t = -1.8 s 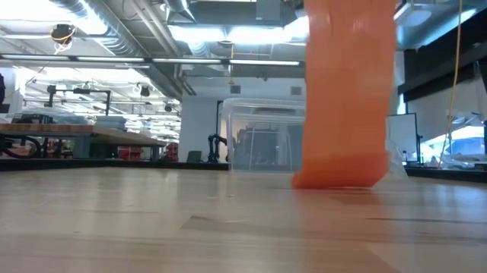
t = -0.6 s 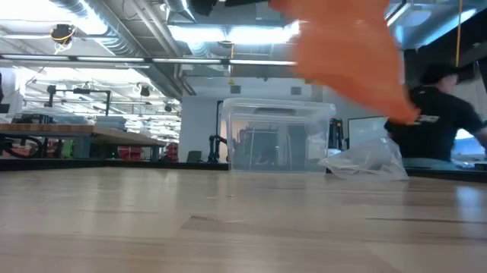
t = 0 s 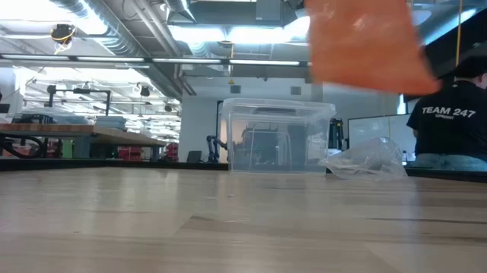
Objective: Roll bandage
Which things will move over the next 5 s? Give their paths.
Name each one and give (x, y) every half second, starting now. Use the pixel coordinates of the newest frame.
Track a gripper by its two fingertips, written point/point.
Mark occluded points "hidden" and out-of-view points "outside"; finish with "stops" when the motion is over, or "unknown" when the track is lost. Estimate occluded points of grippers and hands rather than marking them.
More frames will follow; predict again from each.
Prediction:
orange bandage: (365, 39) (346, 69) (335, 108) (327, 140) (322, 137) (322, 135) (325, 120) (328, 102) (335, 90) (345, 65) (316, 79)
robot's left gripper: outside outside (300, 62)/(300, 62) (292, 93)/(292, 93) (294, 85)/(294, 85) (295, 83)/(295, 83) (295, 84)/(295, 84) (294, 83)/(294, 83) (295, 59)/(295, 60) outside outside
robot's right gripper: outside (272, 72)/(273, 74) (279, 82)/(285, 95) (302, 75)/(304, 93) (401, 103)/(378, 117) (390, 158)/(372, 168) (363, 133)/(358, 137) outside (307, 32)/(307, 32) (307, 75)/(310, 79) (344, 15)/(341, 31)

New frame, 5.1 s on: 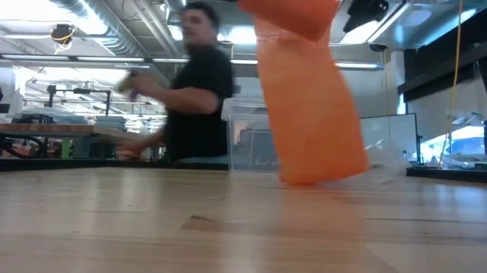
orange bandage: (308, 85) (307, 87) (306, 89) (310, 88) (300, 89) (298, 89) (298, 89) (293, 89) (291, 89) stops
robot's right gripper: (350, 16)/(346, 33) (362, 69)/(352, 79) (322, 89)/(318, 99) (304, 89)/(304, 90) (284, 56)/(284, 56) (283, 62)/(283, 62) (277, 51)/(278, 55) (318, 35)/(313, 49) (299, 58)/(296, 68) (284, 60)/(284, 60) (282, 12)/(282, 12)

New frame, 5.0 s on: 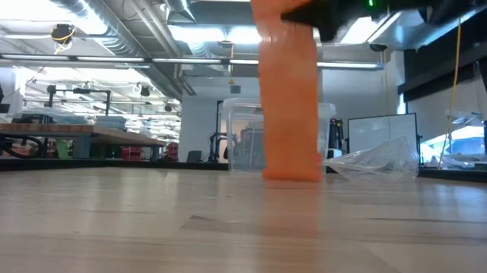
orange bandage: (289, 86) (281, 49) (295, 49) (300, 65) (304, 81) (314, 88) (316, 86) (320, 86) (317, 79) (299, 56) (282, 33)
robot's left gripper: outside outside outside outside outside outside outside outside outside (248, 6)/(248, 6) outside
robot's right gripper: (282, 12)/(282, 12) outside outside (280, 24)/(280, 24) (285, 38)/(285, 38) (297, 66)/(297, 66) (303, 40)/(303, 40) outside outside outside outside

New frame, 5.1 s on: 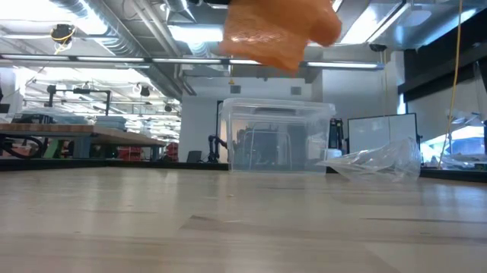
orange bandage: (279, 29) (293, 58) (289, 65) (282, 75) (284, 76) (296, 66) (304, 88) (298, 103) (298, 102) (293, 93) (293, 84)
robot's left gripper: (274, 5)/(274, 5) (282, 32)/(282, 32) (278, 44)/(278, 44) (276, 49)/(276, 49) (275, 51)/(275, 51) (274, 53)/(274, 53) (278, 50)/(278, 49) (279, 58)/(279, 58) stops
robot's right gripper: outside (254, 37)/(254, 37) (242, 82)/(247, 87) (256, 67)/(260, 77) (278, 62)/(278, 73) (319, 38)/(311, 56) (392, 23)/(372, 55) (418, 65)/(390, 104) (381, 116)/(355, 136) (346, 110)/(335, 118) (347, 86)/(347, 86)

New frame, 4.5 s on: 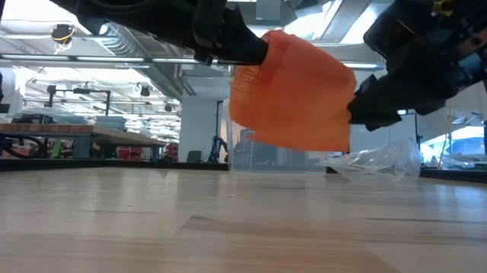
orange bandage: (293, 93) (293, 84) (293, 76) (295, 79) (297, 55) (278, 89) (282, 89) (284, 89) (301, 80) (341, 56) (295, 25)
robot's left gripper: (280, 60)/(280, 60) (279, 61)/(280, 61) (278, 61)/(278, 61) (274, 45)/(274, 45) outside outside outside outside outside outside (254, 25)/(254, 25)
robot's right gripper: (346, 110)/(335, 118) (347, 86)/(347, 86) outside (313, 10)/(313, 10) (331, 60)/(329, 64) (359, 39)/(347, 57) (319, 57)/(311, 76) (280, 89)/(281, 95) (282, 54)/(282, 54) outside outside

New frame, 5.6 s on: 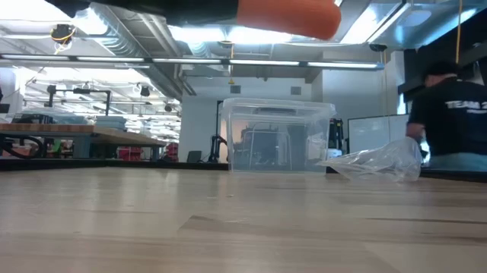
orange bandage: (288, 14) (284, 50) (287, 82) (290, 88) (290, 87) (291, 90) (285, 91) (269, 85) (273, 78) (281, 68) (302, 45)
robot's left gripper: (258, 6)/(258, 6) (261, 35)/(261, 35) (263, 84)/(263, 84) (263, 85)/(263, 85) (263, 85)/(263, 85) (264, 84)/(264, 84) (264, 84)/(264, 84) outside outside outside outside
robot's right gripper: outside (251, 75)/(254, 80) (257, 93)/(265, 108) (251, 58)/(261, 80) (253, 44)/(261, 69) (281, 20)/(285, 47) (276, 35)/(285, 50) (340, 35)/(329, 48) (309, 64)/(304, 75) (269, 62)/(264, 72) (280, 74)/(280, 74)

